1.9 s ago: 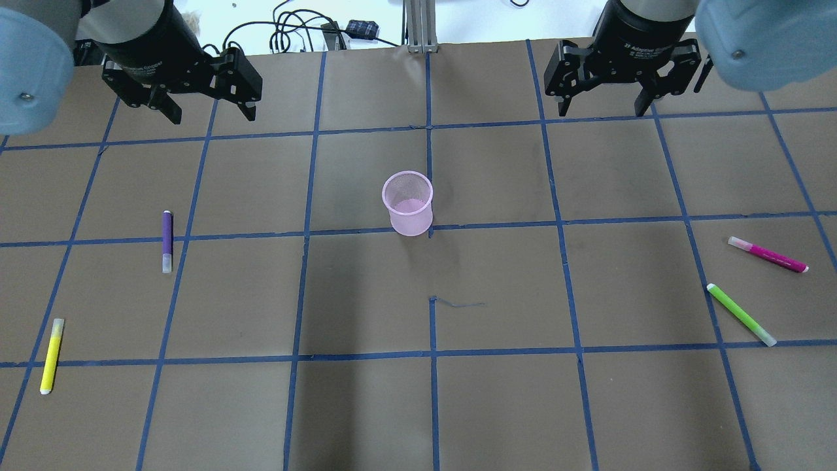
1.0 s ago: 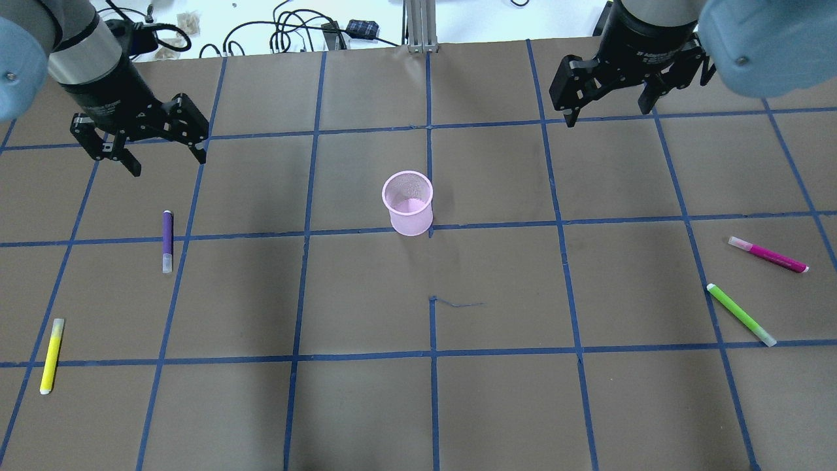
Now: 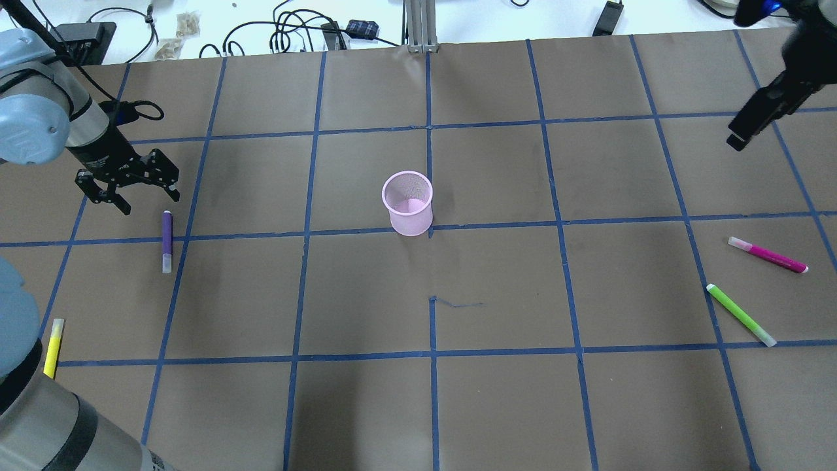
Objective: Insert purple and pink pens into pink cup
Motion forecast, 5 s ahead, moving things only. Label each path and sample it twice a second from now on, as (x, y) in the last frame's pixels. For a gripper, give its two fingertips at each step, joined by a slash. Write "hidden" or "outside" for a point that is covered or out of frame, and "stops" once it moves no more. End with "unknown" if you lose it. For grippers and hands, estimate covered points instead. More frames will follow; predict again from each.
purple pen: (167, 242) (167, 242) (167, 242) (167, 242) (167, 242) (164, 240) (157, 227) (156, 215) (159, 209) (162, 204) (168, 198)
pink pen: (768, 254) (768, 254) (768, 254) (768, 254) (768, 254) (768, 254) (768, 254) (768, 253) (773, 247) (779, 241) (731, 214)
robot's left gripper: (132, 211)/(177, 199) (142, 224)/(182, 214) (144, 227)/(180, 220) (159, 229)/(174, 225) (162, 229)/(176, 226) (164, 227)/(172, 225) (154, 211)/(162, 209) (154, 201)/(163, 199) (157, 196)/(166, 195) (163, 188)/(172, 186) (163, 179)/(172, 177)
robot's right gripper: (736, 145)/(784, 112) (818, 199)/outside (827, 231)/(834, 189) (806, 250)/(808, 208) (789, 272)/(790, 233) (785, 272)/(786, 238) (784, 272)/(784, 242) (782, 273)/(782, 246) (779, 265)/(779, 257) (790, 257)/(790, 249) (796, 208)/(797, 198)

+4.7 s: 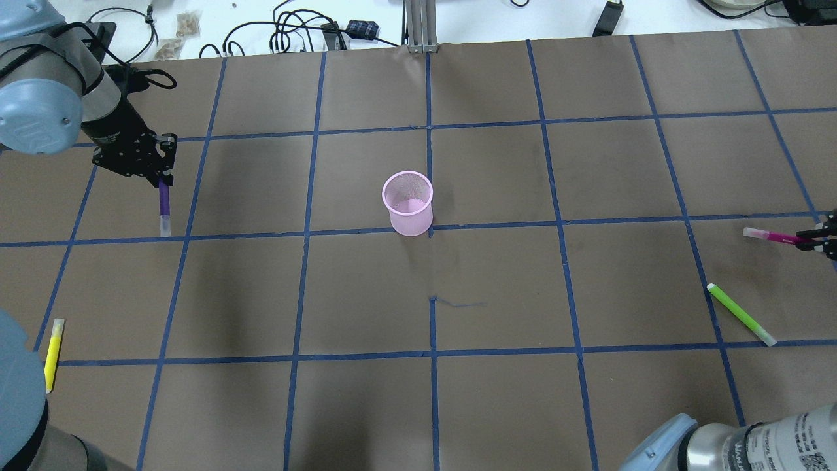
purple pen: (163, 201) (170, 196) (177, 191) (181, 190) (181, 191) (182, 191) (185, 190) (193, 184) (239, 150) (320, 131) (374, 146)
pink pen: (781, 238) (701, 200) (621, 161) (538, 146) hidden hidden hidden hidden (412, 203) stops
robot's left gripper: (162, 184)/(171, 183) (166, 176)/(175, 174) (176, 171)/(185, 169) (180, 170)/(189, 168) (180, 170)/(189, 169) (180, 171)/(189, 170) (184, 170)/(193, 169) (187, 165)/(196, 164) (235, 128)/(244, 127) (317, 106)/(327, 105) (372, 123)/(382, 123)
robot's right gripper: (799, 244)/(800, 235) (782, 183)/(782, 173) (666, 151)/(667, 140) (544, 148)/(545, 137) (467, 159)/(467, 148) (434, 182)/(434, 173) (430, 193)/(430, 182) (427, 199)/(426, 172) (470, 151)/(476, 119) (559, 126)/(575, 94) (573, 138)/(605, 115)

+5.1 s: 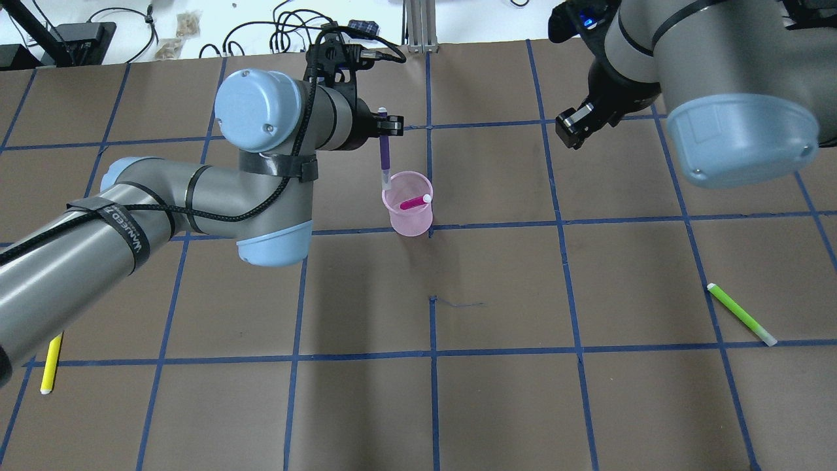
purple pen: (385, 149) (392, 154) (399, 159) (400, 166) (400, 178) (403, 187) (406, 197) stops
robot's left gripper: (381, 127)/(391, 128) (404, 132)/(413, 134) (400, 133)/(409, 135) (399, 144)/(408, 145) (398, 157)/(408, 159) (386, 160)/(420, 164) (344, 135)/(391, 135) (263, 134)/(317, 128) (205, 142)/(270, 139) (177, 141)/(245, 139) (182, 135)/(249, 134)
robot's right gripper: (573, 143)/(608, 123) (571, 162)/(614, 155) (560, 159)/(610, 158) (550, 147)/(620, 148) (550, 147)/(620, 147) (551, 148)/(621, 145) stops

